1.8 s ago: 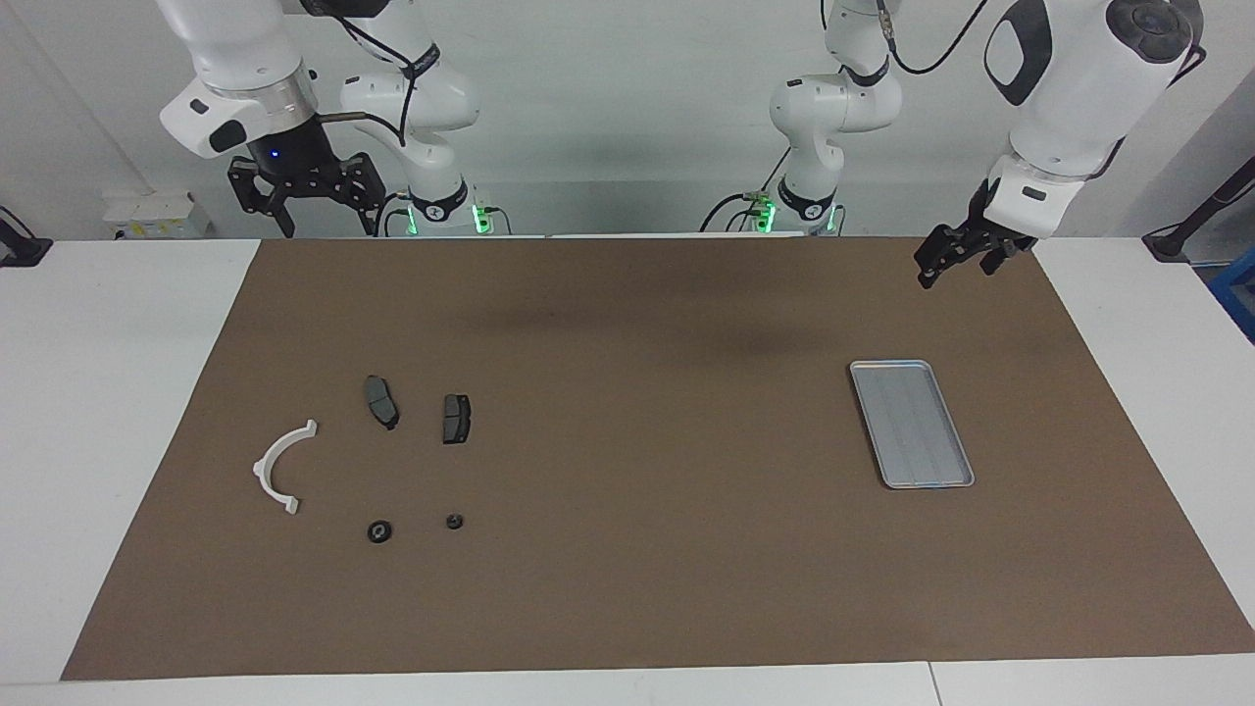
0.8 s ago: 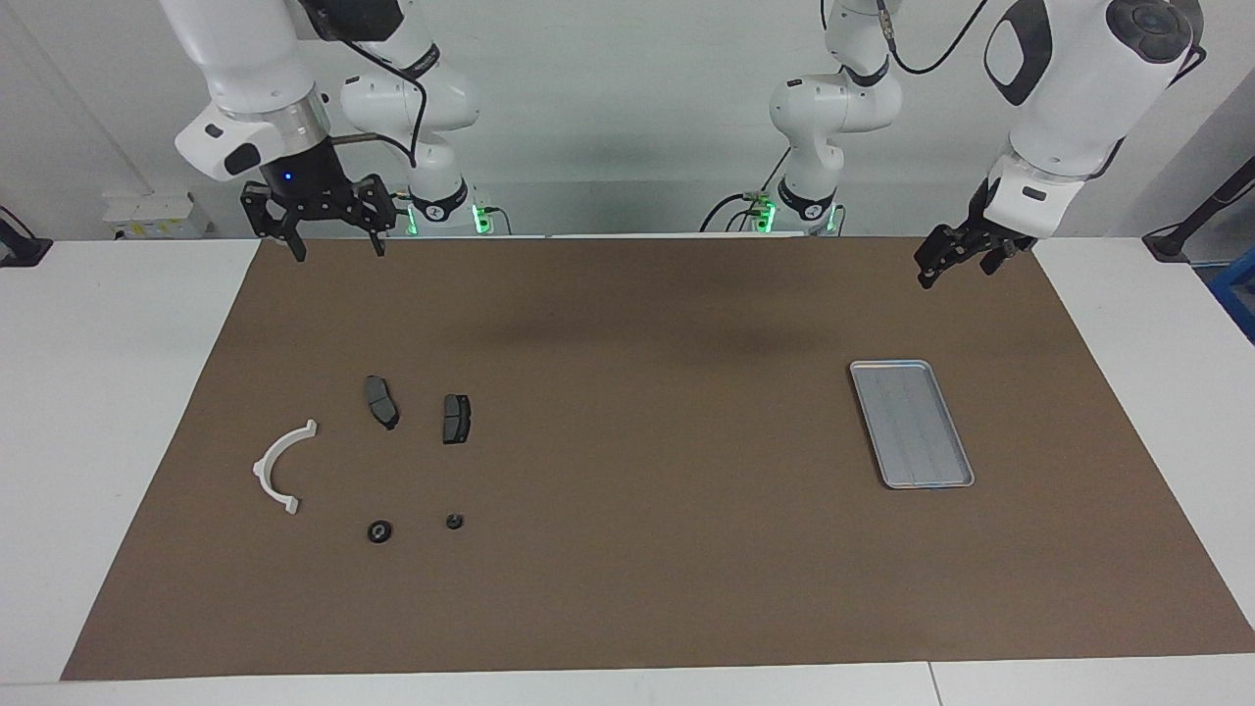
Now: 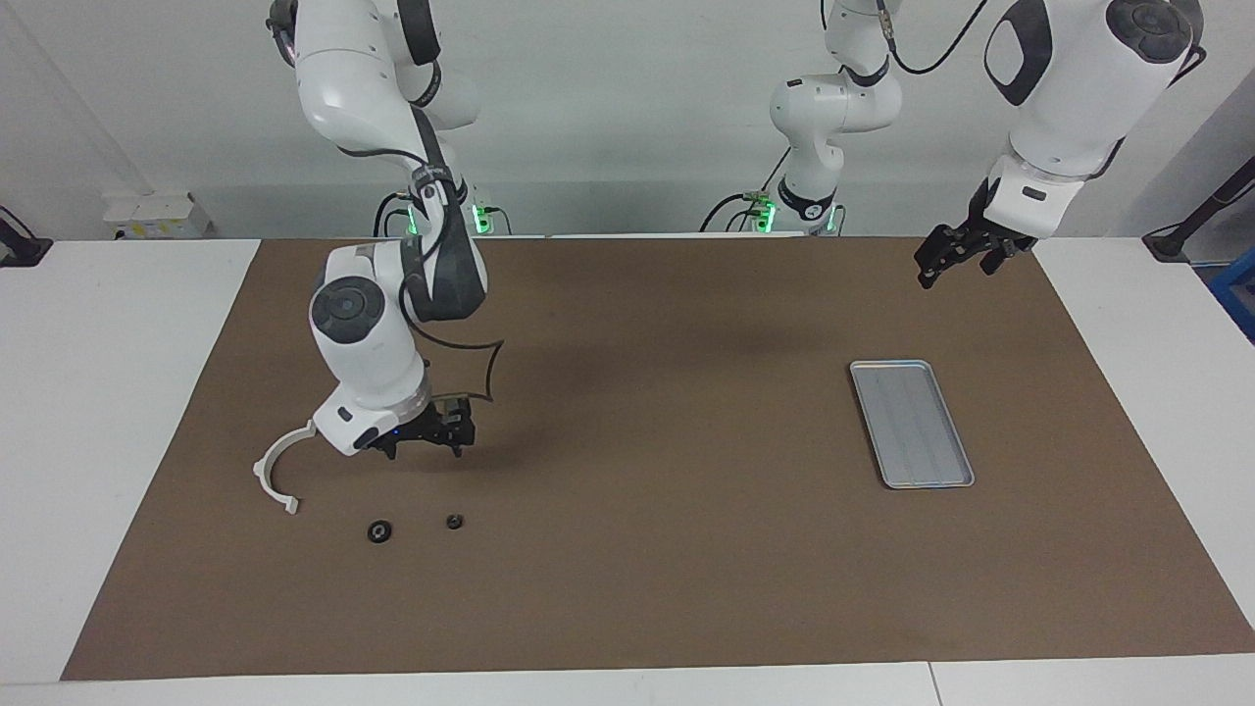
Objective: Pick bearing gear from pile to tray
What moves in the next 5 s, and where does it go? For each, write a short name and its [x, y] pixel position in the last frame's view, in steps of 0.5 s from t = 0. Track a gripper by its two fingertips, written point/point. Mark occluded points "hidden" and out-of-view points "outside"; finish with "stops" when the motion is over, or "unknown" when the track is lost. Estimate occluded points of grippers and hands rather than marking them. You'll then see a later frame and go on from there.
small black bearing gear: [455, 522] [455, 522] [455, 522] [455, 522] [455, 522] [455, 517] [511, 445] [609, 392] [705, 394] [702, 418] [698, 420]
robot's right gripper: [393, 453]/[453, 451] [420, 508]/[478, 511] [420, 515]/[473, 520] [425, 517]/[466, 523] [436, 518]/[452, 521] [437, 512]/[452, 514] [503, 413]/[519, 416] [679, 336]/[693, 343] [701, 399]/[713, 406] [695, 415]/[707, 422] [660, 407]/[696, 431]

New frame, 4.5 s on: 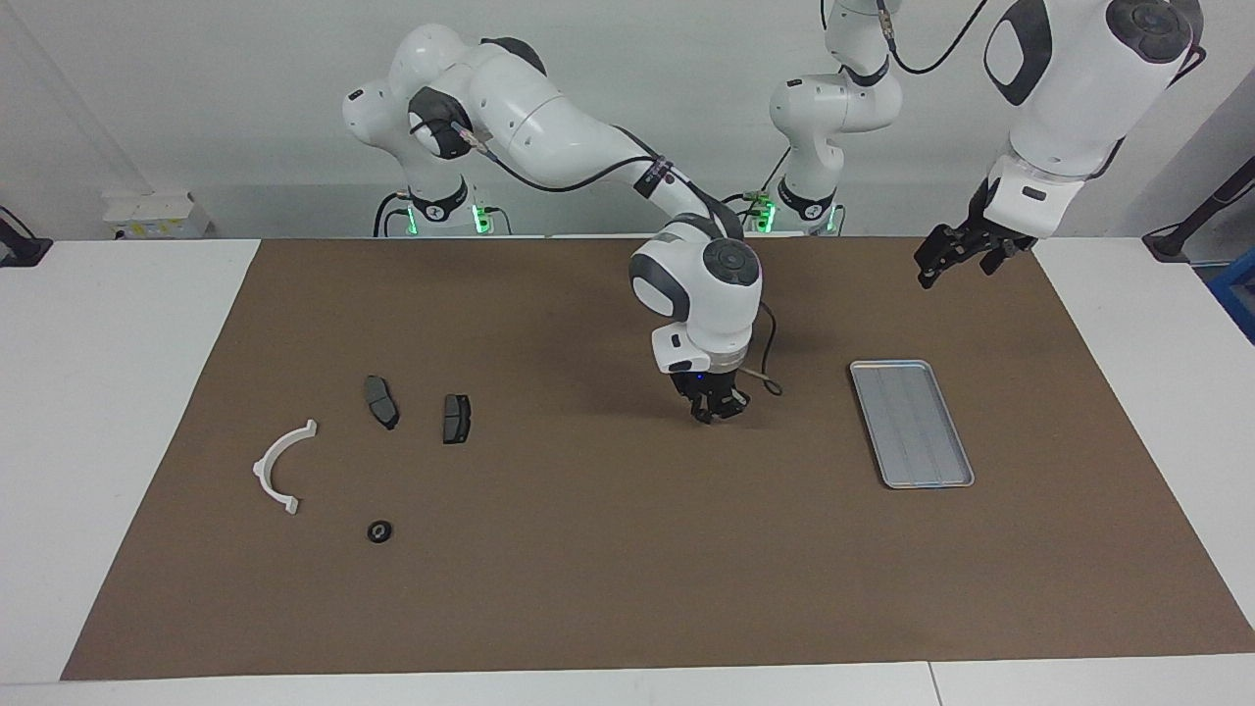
small black bearing gear: [702, 418] [698, 420] [698, 420] [698, 420] [698, 420] [698, 420] [698, 420] [697, 420] [712, 416] [811, 399] [874, 389]
large black bearing gear: [379, 531] [379, 531] [379, 531] [379, 531] [379, 531] [379, 531] [379, 531] [379, 531] [379, 531] [383, 520] [513, 449]
robot's left gripper: [928, 283]/[986, 269] [920, 285]/[979, 272] [812, 336]/[865, 317] [695, 407]/[743, 384] [686, 427]/[727, 407] [690, 426]/[715, 414] [690, 428]/[713, 417] [691, 426]/[705, 419] [711, 418]/[722, 412] [841, 394]/[854, 391] [884, 393]/[897, 393]
robot's right gripper: [695, 415]/[707, 422] [662, 407]/[697, 430] [520, 432]/[578, 452] [336, 490]/[400, 491] [345, 509]/[405, 507] [351, 523]/[409, 522] [357, 527]/[414, 528] [359, 529]/[404, 530] [368, 530]/[390, 531] [371, 519]/[393, 519] [494, 410]/[517, 416]

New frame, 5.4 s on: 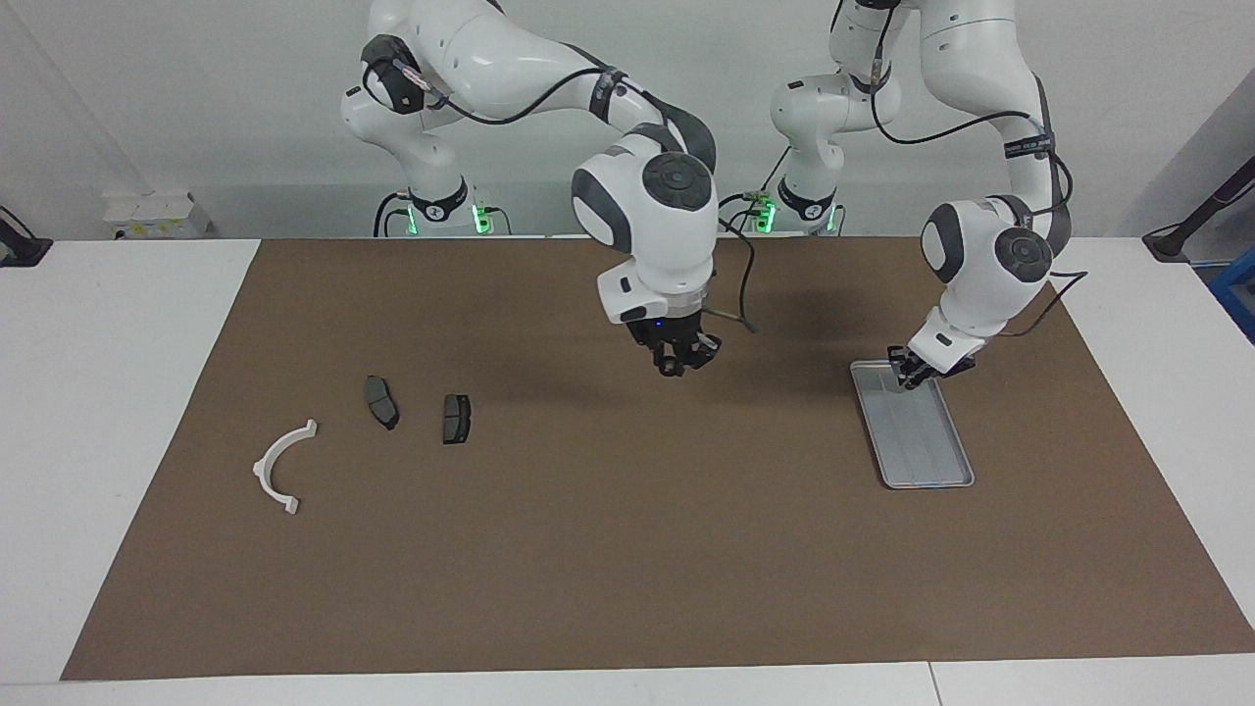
large black bearing gear: [671, 369] [694, 420] [693, 420] [692, 420] [692, 420] [692, 420] [692, 420] [709, 420] [794, 423] [892, 433] [908, 443]
robot's left gripper: [904, 382]/[916, 383] [892, 388]/[904, 388] [879, 388]/[912, 387] [780, 399]/[827, 388] [695, 431]/[738, 410] [681, 432]/[724, 411] [681, 430]/[717, 412] [691, 426]/[707, 417] [823, 431]/[841, 424] [911, 436]/[930, 434] [905, 446]/[924, 445]
robot's right gripper: [658, 365]/[678, 374] [686, 417]/[703, 426] [668, 418]/[698, 435] [600, 441]/[649, 466] [502, 451]/[560, 465] [404, 445]/[469, 441] [296, 375]/[368, 368] [291, 259]/[363, 253] [292, 243]/[364, 238] [281, 260]/[356, 255] [279, 261]/[354, 256]

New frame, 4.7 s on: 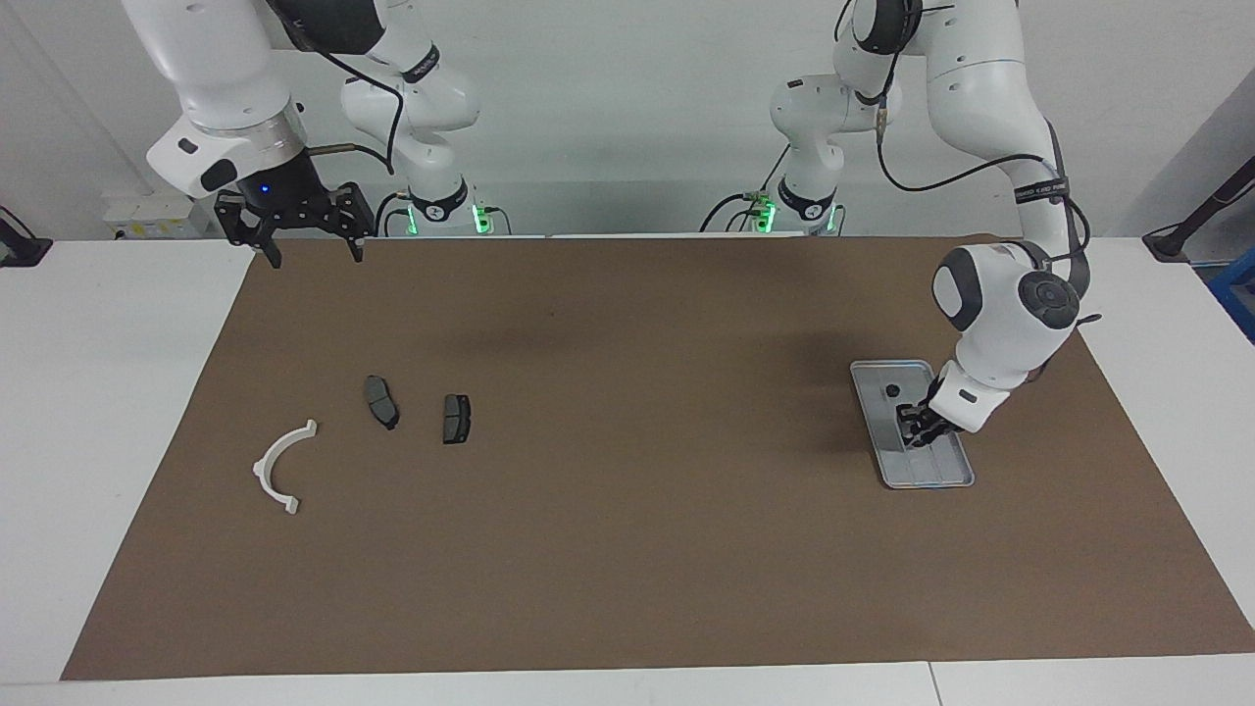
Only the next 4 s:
robot's left gripper: [909, 442]/[928, 440] [903, 446]/[922, 445] [901, 446]/[928, 445] [936, 407]/[991, 403] [954, 313]/[1014, 309] [939, 306]/[1000, 302] [944, 291]/[1007, 286] stops

